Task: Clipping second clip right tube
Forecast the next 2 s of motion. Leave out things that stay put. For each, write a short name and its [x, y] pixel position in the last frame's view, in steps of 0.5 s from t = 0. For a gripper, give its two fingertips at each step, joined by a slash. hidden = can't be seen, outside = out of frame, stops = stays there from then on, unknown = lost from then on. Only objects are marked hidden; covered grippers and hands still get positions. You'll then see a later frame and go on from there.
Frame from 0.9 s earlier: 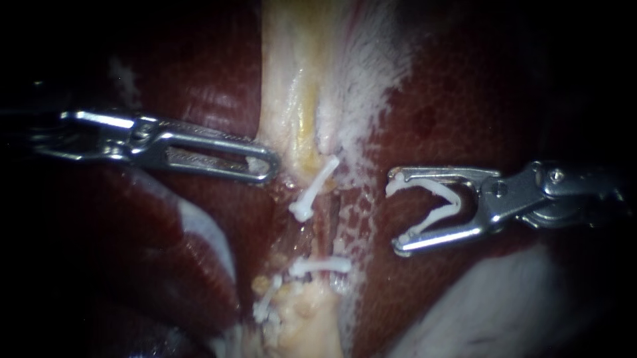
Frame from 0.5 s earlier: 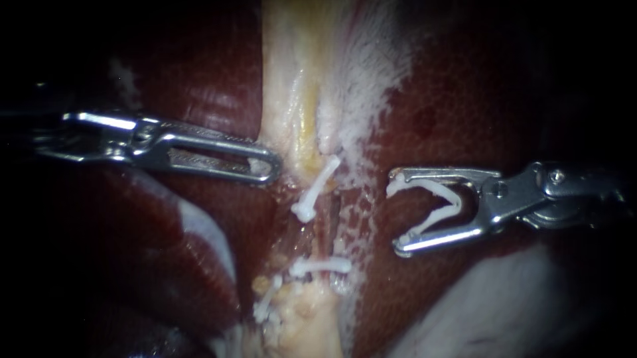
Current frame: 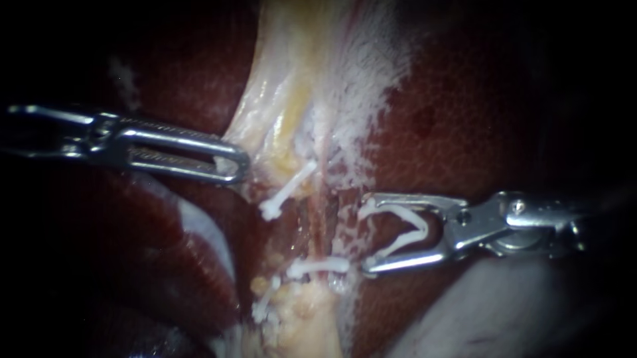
open white surgical clip: [395, 231] [365, 243] [336, 255] [318, 266] [313, 272]
pale yellowish gallbladder: [285, 102] [276, 107] [269, 111] stops
closed white surgical clip: [287, 192] [270, 196] [256, 199] stops
left gripper: [247, 161]/[246, 170] [228, 160]/[227, 169] [213, 159]/[212, 168] stops
right gripper: [362, 200]/[364, 271] [335, 213]/[333, 280] [312, 225]/[304, 290] [290, 237]/[293, 303] [280, 247]/[289, 311]

